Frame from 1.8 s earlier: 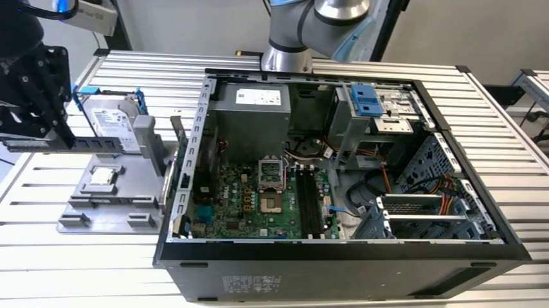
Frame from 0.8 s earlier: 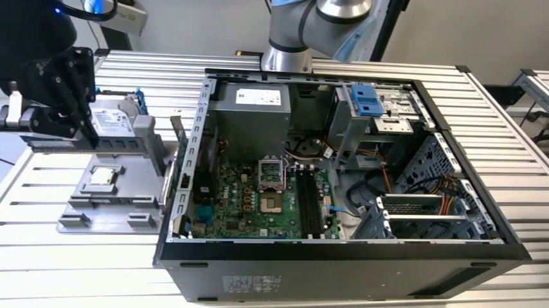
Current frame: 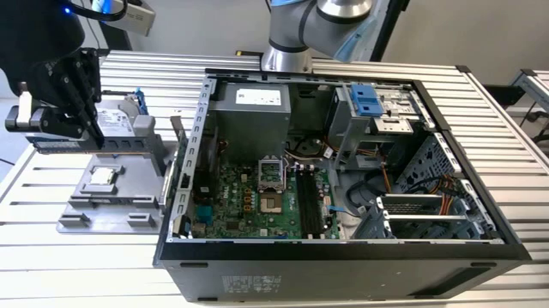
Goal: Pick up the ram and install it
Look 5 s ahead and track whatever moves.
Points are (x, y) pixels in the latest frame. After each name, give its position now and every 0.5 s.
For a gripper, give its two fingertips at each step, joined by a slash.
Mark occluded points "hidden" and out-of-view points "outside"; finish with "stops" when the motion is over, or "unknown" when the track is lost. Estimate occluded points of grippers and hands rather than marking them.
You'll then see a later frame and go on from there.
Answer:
RAM stick: (92, 145) (98, 145) (104, 145) (110, 145) (116, 145) (128, 144) (140, 142) (152, 141) (165, 139) (174, 138) (184, 137)
gripper: (95, 144)/(95, 144) (94, 144)/(94, 144) (95, 144)/(95, 144) (105, 145)/(105, 145) (120, 145)/(120, 145) (136, 145)/(136, 145) (150, 143)/(150, 143) (161, 141)/(161, 141) (171, 138)/(171, 138) (182, 137)/(182, 137) (189, 136)/(189, 136)

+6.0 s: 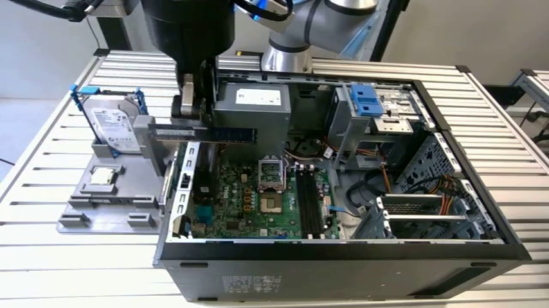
RAM stick: (202, 134) (217, 134) (231, 134) (244, 133) (260, 133) (274, 133) (288, 134) (303, 134) (316, 135) (327, 133) (328, 128)
gripper: (207, 133)/(207, 133) (220, 133)/(220, 133) (235, 133)/(235, 133) (249, 134)/(249, 134) (263, 134)/(263, 134) (277, 134)/(277, 134) (292, 134)/(292, 134) (306, 135)/(306, 135) (319, 135)/(319, 135) (330, 135)/(330, 135) (330, 130)/(330, 130)

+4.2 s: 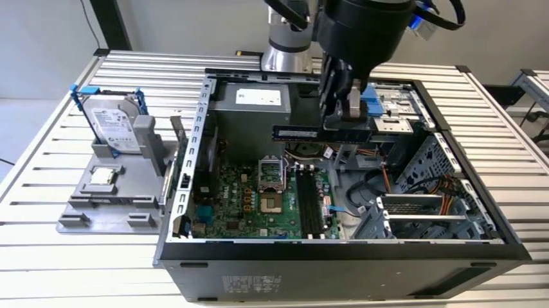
RAM stick: (322, 135) (327, 131) (327, 126) (326, 119) stops
gripper: (325, 135)/(325, 135) (331, 135)/(331, 135) (329, 126)/(329, 126) (327, 119)/(327, 119) stops

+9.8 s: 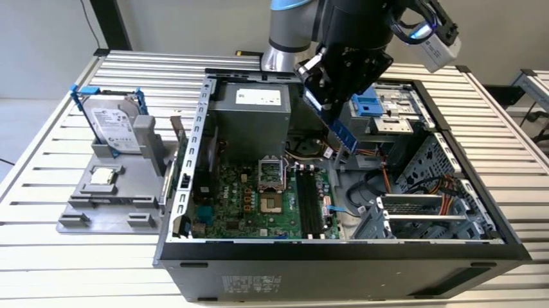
RAM stick: (329, 118) (329, 119) (330, 119) (331, 120) (332, 122) (335, 124) (339, 127) (338, 129) (338, 130) stops
gripper: (329, 118)/(329, 118) (329, 118)/(329, 118) (329, 119)/(329, 119) (330, 119)/(330, 119) (331, 120)/(331, 120) (336, 124)/(336, 124) (339, 129)/(339, 129) (338, 131)/(338, 131) stops

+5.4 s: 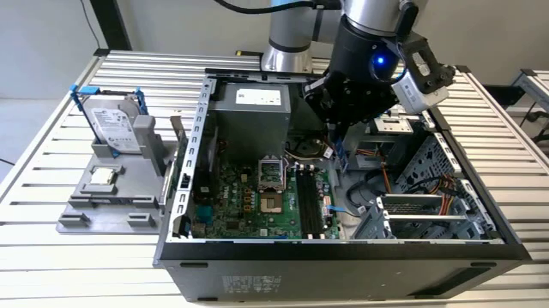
RAM stick: (335, 139) (334, 143) (333, 148) (332, 151) (331, 156) (330, 160) (330, 165) (330, 171) (330, 177) (329, 182) (327, 187)
gripper: (336, 138)/(336, 138) (335, 142)/(335, 142) (333, 146)/(333, 146) (332, 150)/(332, 150) (331, 153)/(331, 153) (329, 157)/(329, 157) (329, 162)/(329, 162) (331, 169)/(331, 169) (330, 175)/(330, 175) (330, 180)/(330, 180) (328, 184)/(328, 184)

